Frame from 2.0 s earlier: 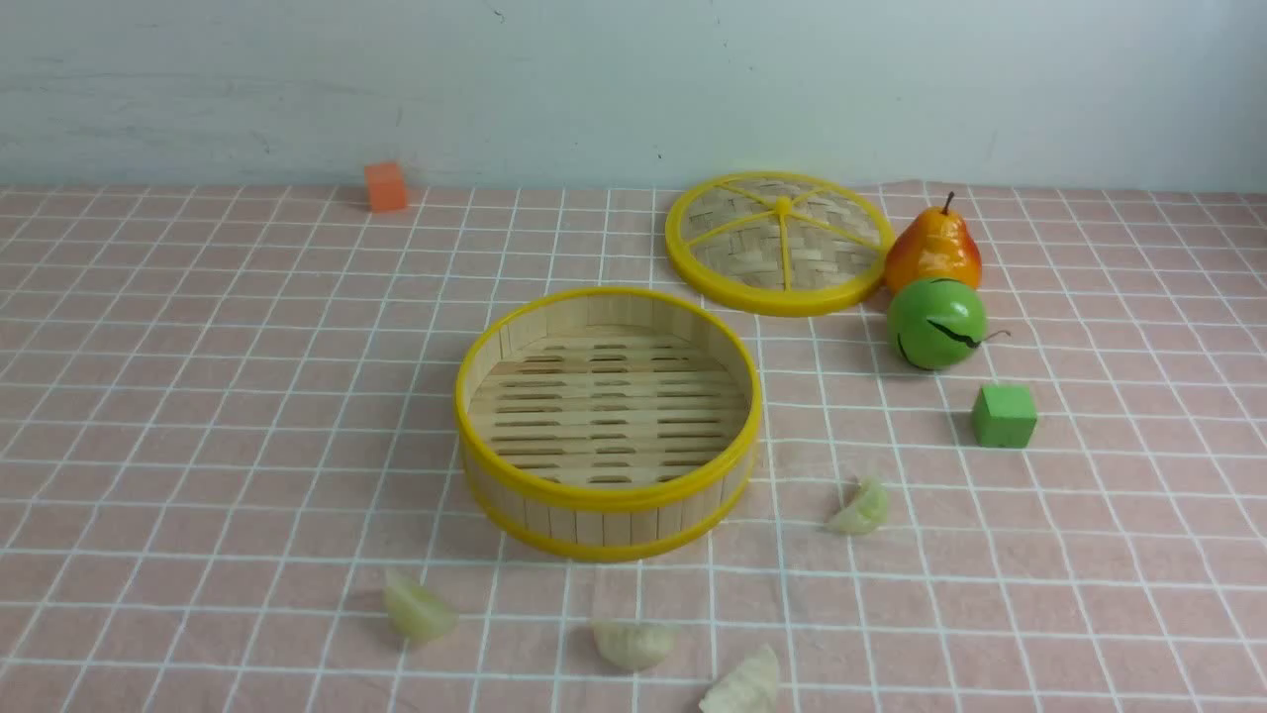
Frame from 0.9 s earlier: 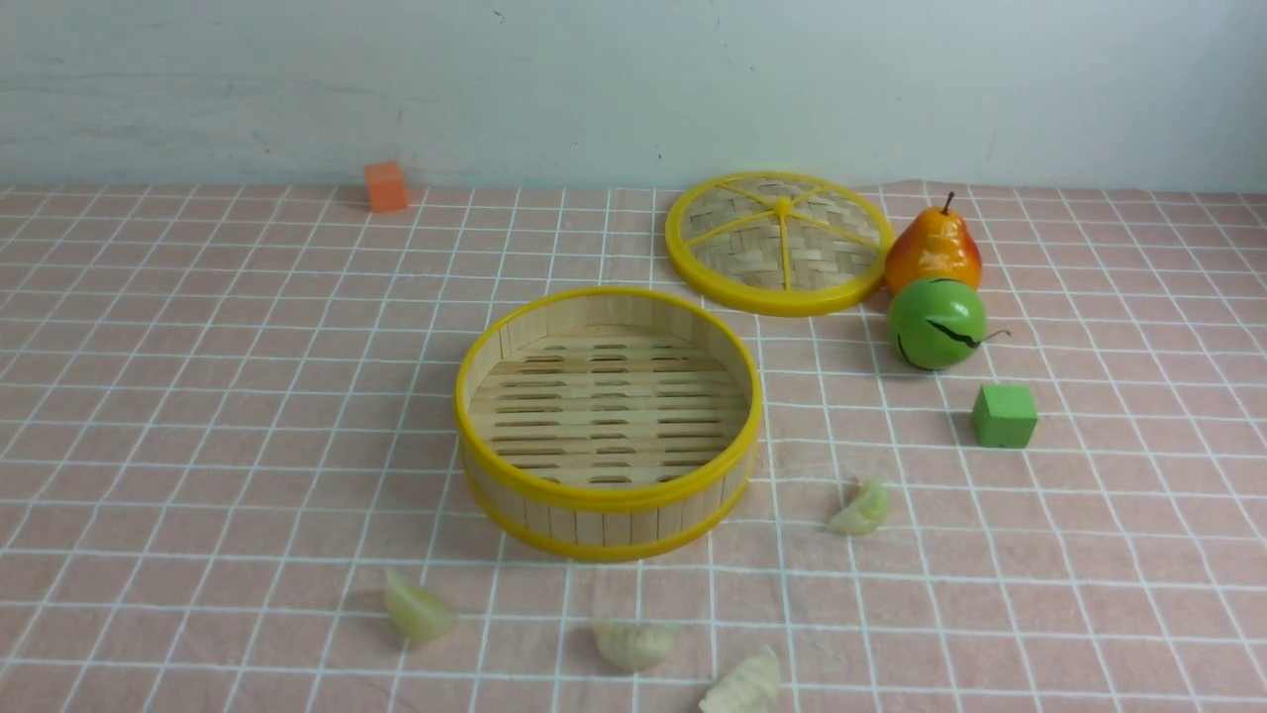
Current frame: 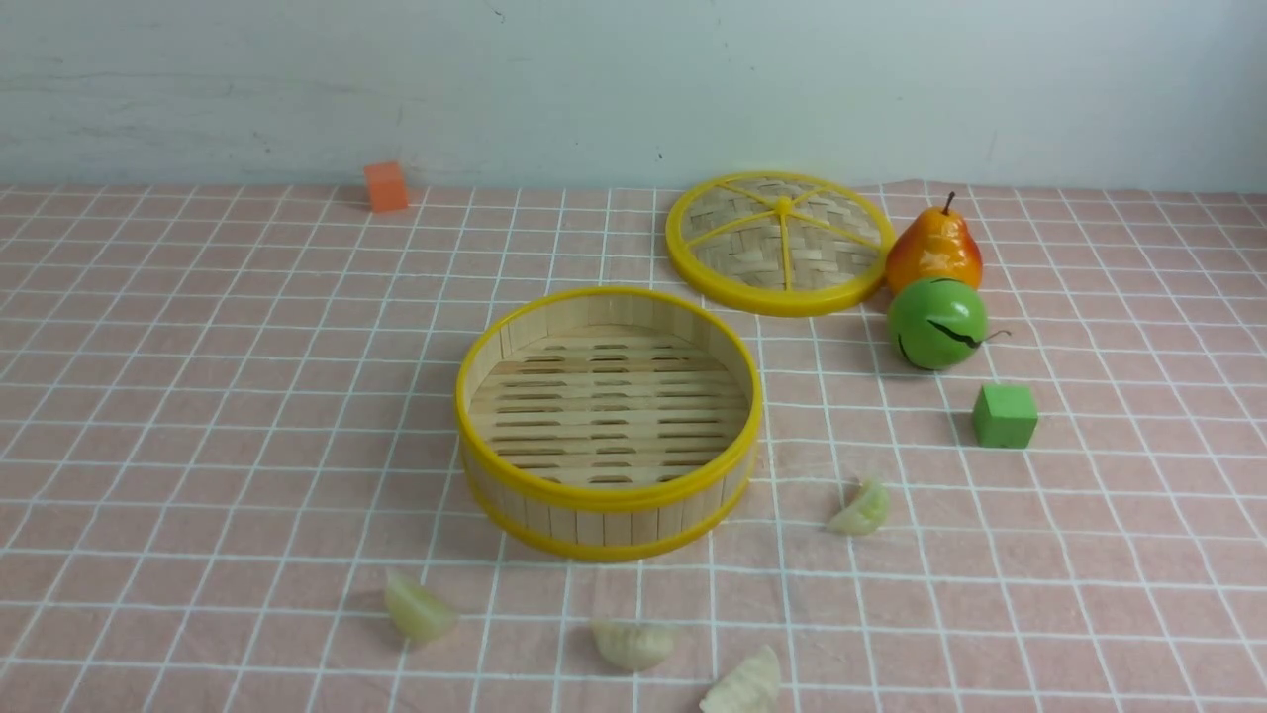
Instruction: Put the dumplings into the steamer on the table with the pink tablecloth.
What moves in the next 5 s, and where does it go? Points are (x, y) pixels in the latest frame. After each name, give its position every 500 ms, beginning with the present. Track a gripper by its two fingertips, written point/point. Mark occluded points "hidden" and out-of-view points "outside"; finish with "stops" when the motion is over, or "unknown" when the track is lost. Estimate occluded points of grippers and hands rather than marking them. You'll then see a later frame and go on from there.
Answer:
pale green dumpling: (418, 608) (418, 608) (418, 608) (418, 608) (418, 608) (424, 618) (429, 571) (531, 399) (615, 400) (633, 394) hidden
robot's left gripper: outside outside/(46, 674) (91, 652)/(96, 647) (193, 631)/(193, 631) (326, 622)/(399, 618) (410, 624)/(489, 602) (415, 608)/(455, 606) (571, 338)/(609, 340) (622, 380)/(668, 383) (582, 304)/(654, 312) (612, 611)/(648, 682)
robot's right gripper: outside outside outside (1161, 587)/(1161, 587) outside outside outside outside/(1046, 706) outside outside/(1075, 709) (1126, 701)/(1135, 681)

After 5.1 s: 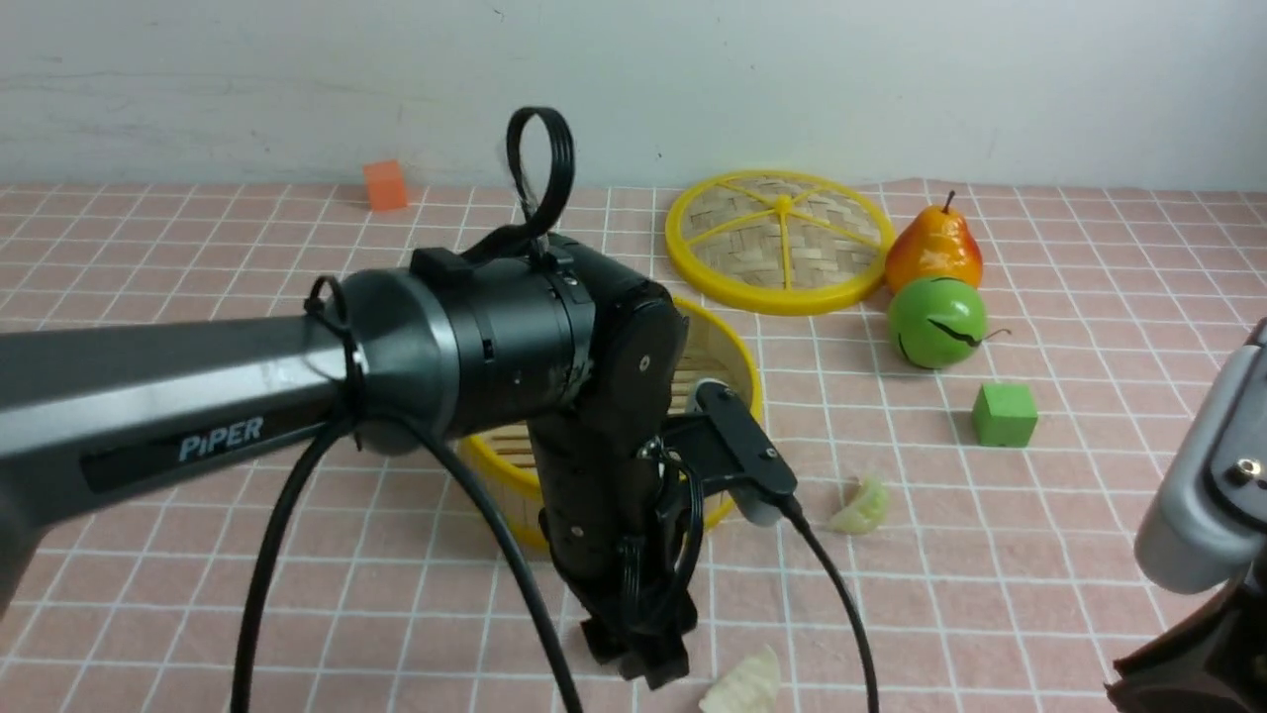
white dumpling: hidden hidden hidden (521, 349) (542, 400) stops
robot's left gripper: (617, 599)/(649, 672) (625, 631)/(658, 694) (645, 484)/(670, 504) (525, 355)/(554, 358) (542, 402)/(591, 407) (600, 293)/(667, 305) (658, 417)/(705, 440) (375, 585)/(376, 585) outside stops
robot's right gripper: (1128, 707)/(1138, 686) outside/(1147, 699) (1122, 695)/(1133, 673) (1086, 680)/(1099, 657) (1088, 675)/(1105, 654) (1145, 466)/(1168, 447) outside (1011, 601)/(1012, 600) (736, 683)/(757, 667) (691, 671)/(794, 639) outside/(758, 697)

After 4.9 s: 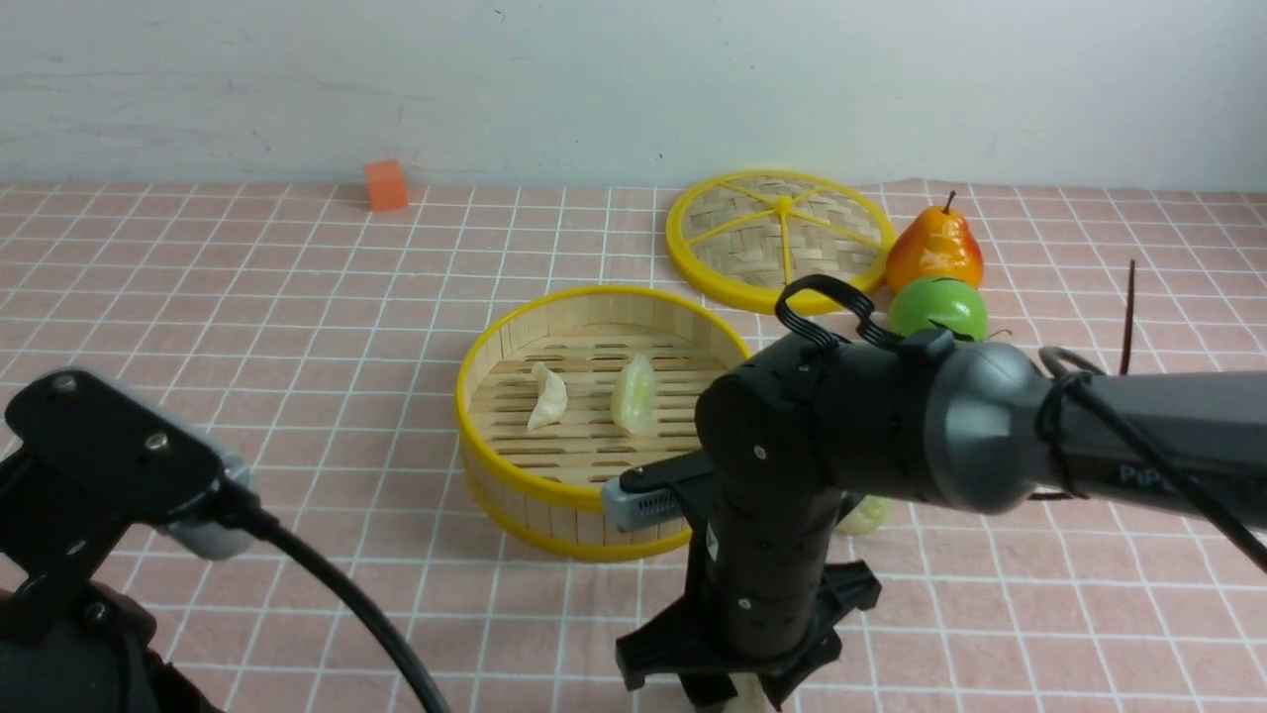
white dumpling: (742, 685) hidden (748, 695) (735, 649) (706, 524) (642, 453) (620, 438) stops
pale green dumpling: (861, 507) (861, 507) (861, 507) (861, 507) (861, 507) (861, 507) (861, 507) (861, 507) (861, 507) (833, 468) (762, 377)
robot's left gripper: outside outside outside outside outside outside (279, 659)/(281, 660) (306, 621)/(309, 623) (302, 625)/(308, 630) stops
robot's right gripper: outside/(761, 695) outside/(753, 703) outside/(772, 697) outside/(776, 692) (697, 605)/(739, 575) (598, 430)/(638, 409) (604, 435)/(678, 399) (678, 420)/(745, 377) (816, 468)/(895, 464) (831, 518)/(889, 517) (739, 371)/(771, 363)

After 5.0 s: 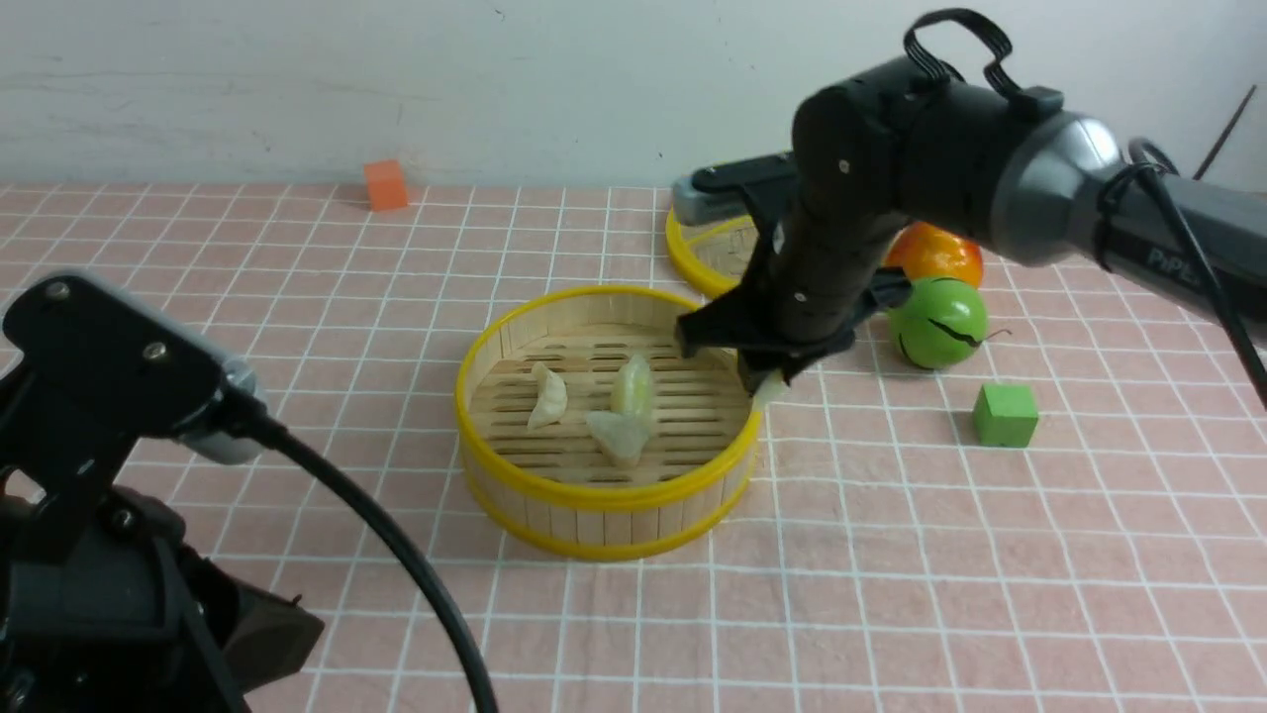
pale green dumpling: (768, 378) (708, 371) (701, 389) (694, 407) stops
robot's left gripper: (296, 633)/(302, 638) (292, 644)/(298, 648) outside (37, 656)/(45, 661) stops
robot's right gripper: (750, 379)/(782, 371) (692, 414)/(721, 405) (703, 343)/(766, 322) (832, 303)/(832, 303) (1111, 344)/(1112, 343) (1247, 401)/(1248, 400) (1159, 534)/(1159, 534) outside outside stops

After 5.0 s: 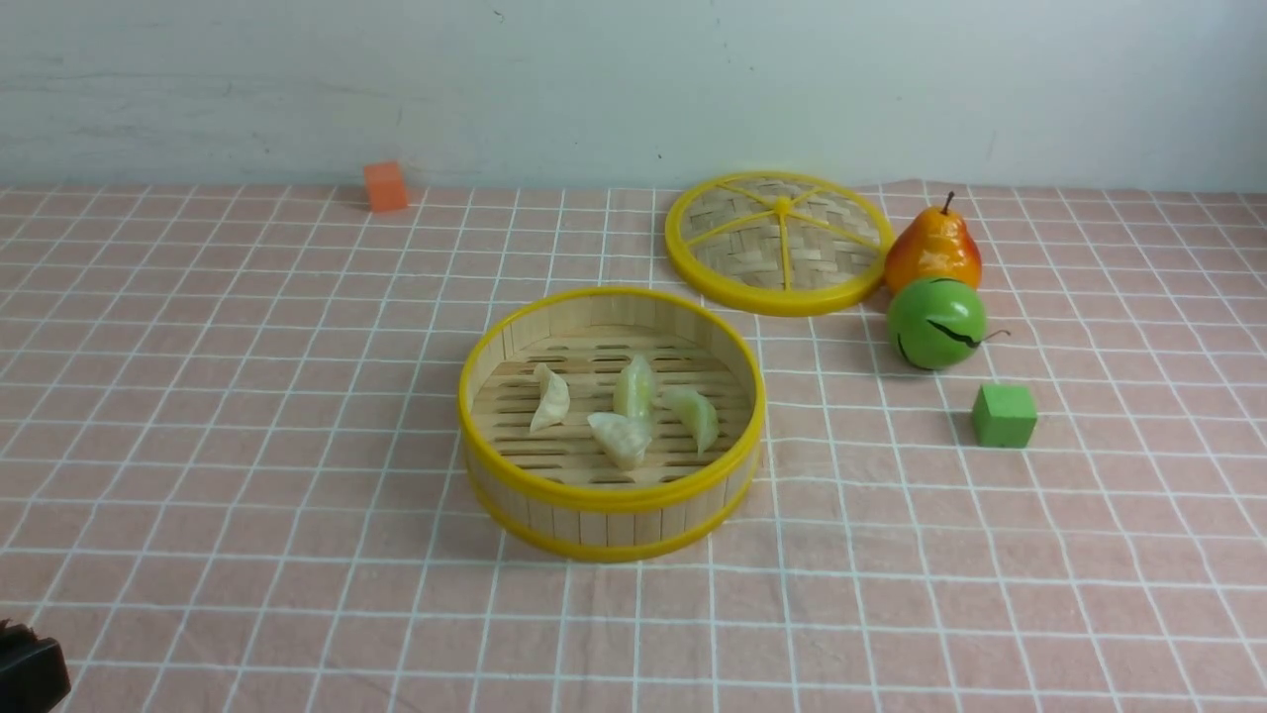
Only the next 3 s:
robot's left gripper: (32, 655)/(52, 666) (28, 610)/(28, 610) outside outside stops

